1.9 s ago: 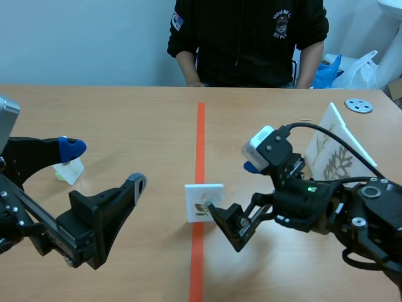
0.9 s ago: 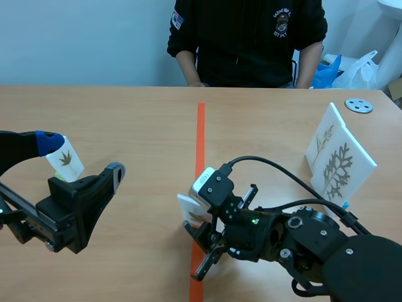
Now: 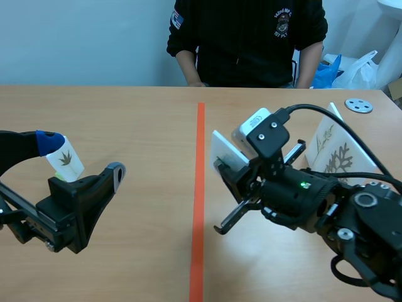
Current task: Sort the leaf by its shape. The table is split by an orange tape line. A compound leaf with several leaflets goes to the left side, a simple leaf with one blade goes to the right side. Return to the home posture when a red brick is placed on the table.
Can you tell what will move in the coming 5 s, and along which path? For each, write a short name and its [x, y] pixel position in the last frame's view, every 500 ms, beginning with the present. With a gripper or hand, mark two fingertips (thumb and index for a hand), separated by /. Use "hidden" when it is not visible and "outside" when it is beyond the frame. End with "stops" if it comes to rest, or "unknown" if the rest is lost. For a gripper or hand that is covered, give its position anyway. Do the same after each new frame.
small white card with compound leaf print: [230, 160] [305, 131] [318, 166] [314, 184] [310, 195] stops
small white card with round leaf print: hidden hidden hidden hidden hidden hidden hidden hidden hidden [254, 98] [207, 138]
hand on the left: [209, 91]/[201, 96] [209, 91]/[201, 96] [207, 91]/[200, 96] [205, 91]/[198, 96] [204, 91]/[197, 96] [208, 90]/[201, 97] [212, 89]/[205, 96] [224, 88]/[219, 95] [253, 87]/[246, 92] [254, 99]/[239, 104] [219, 131]/[187, 140]
hand on the right: outside outside outside outside outside outside [315, 92]/[322, 93] outside [313, 82]/[318, 83] [271, 74]/[274, 81] outside
robot's left gripper: [58, 140]/[114, 163] [58, 140]/[114, 163] [58, 137]/[113, 159] [58, 136]/[113, 158] [58, 136]/[113, 158] [58, 136]/[113, 158] [58, 136]/[113, 158] [58, 136]/[113, 158] [62, 144]/[116, 165] [67, 147]/[119, 170] [72, 158]/[123, 183]
robot's right gripper: [219, 166]/[222, 163] [290, 136]/[294, 134] [307, 171]/[310, 170] [304, 186]/[307, 186] [301, 194]/[305, 194] [298, 192]/[309, 191] [305, 146]/[323, 144] [312, 101]/[356, 87] [290, 181]/[338, 158] [290, 176]/[339, 153] [292, 174]/[342, 152]

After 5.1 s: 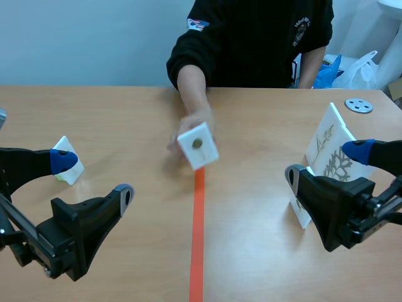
small white card with round leaf print: [198, 146] [195, 204] [195, 204] [195, 204] [195, 204] [195, 204] [195, 204] [195, 203] [186, 196] [148, 181] [109, 167]
hand on the left: [212, 137]/[177, 148] [215, 209]/[173, 204] [219, 85]/[210, 81] [214, 89]/[207, 94] [211, 90]/[205, 96] [208, 89]/[202, 95] [206, 89]/[200, 95] [207, 89]/[201, 95] [210, 89]/[203, 96] [212, 89]/[205, 95] [214, 88]/[207, 95]
hand on the right: outside outside outside [246, 0]/[242, 1] [238, 0]/[233, 1] [227, 0]/[222, 0] [217, 0]/[212, 1] [226, 15]/[224, 21] [274, 75]/[276, 87] outside outside
robot's left gripper: [72, 159]/[123, 184] [72, 160]/[123, 186] [85, 167]/[132, 195] [126, 177]/[163, 208] [164, 176]/[192, 215] [189, 194]/[214, 236] [188, 187]/[211, 221] [194, 191]/[202, 201] [195, 191]/[195, 191] [178, 169]/[178, 170] [148, 144]/[148, 145]

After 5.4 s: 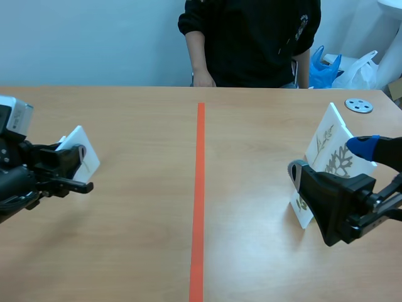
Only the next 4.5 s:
small white card with round leaf print: [78, 155] [66, 170] [70, 183] [71, 186] stops
red and green toy brick flower: hidden hidden hidden hidden hidden [269, 82] [251, 86] [195, 135] [195, 156] [195, 176]
hand on the left: [216, 87]/[209, 95] [216, 88]/[209, 95] [214, 88]/[208, 94] [216, 87]/[210, 93] [219, 87]/[212, 92] [257, 84]/[245, 89] [254, 94]/[242, 97] [210, 133]/[181, 130] [210, 113]/[187, 112] [210, 94]/[192, 94]
hand on the right: outside outside outside outside outside [264, 74]/[273, 86] [261, 65]/[268, 79] outside outside outside
robot's left gripper: [75, 147]/[75, 147] [48, 178]/[49, 178] [51, 177]/[60, 175] [40, 164]/[70, 159] [10, 70]/[69, 70] [42, 130]/[104, 141] [43, 151]/[105, 166] [43, 152]/[106, 166] [47, 156]/[109, 171] [51, 157]/[112, 175]
robot's right gripper: [294, 170]/[347, 148] [294, 170]/[347, 148] [292, 168]/[345, 149] [292, 168]/[345, 149] [292, 168]/[345, 149] [302, 172]/[354, 151] [299, 181]/[349, 157] stops

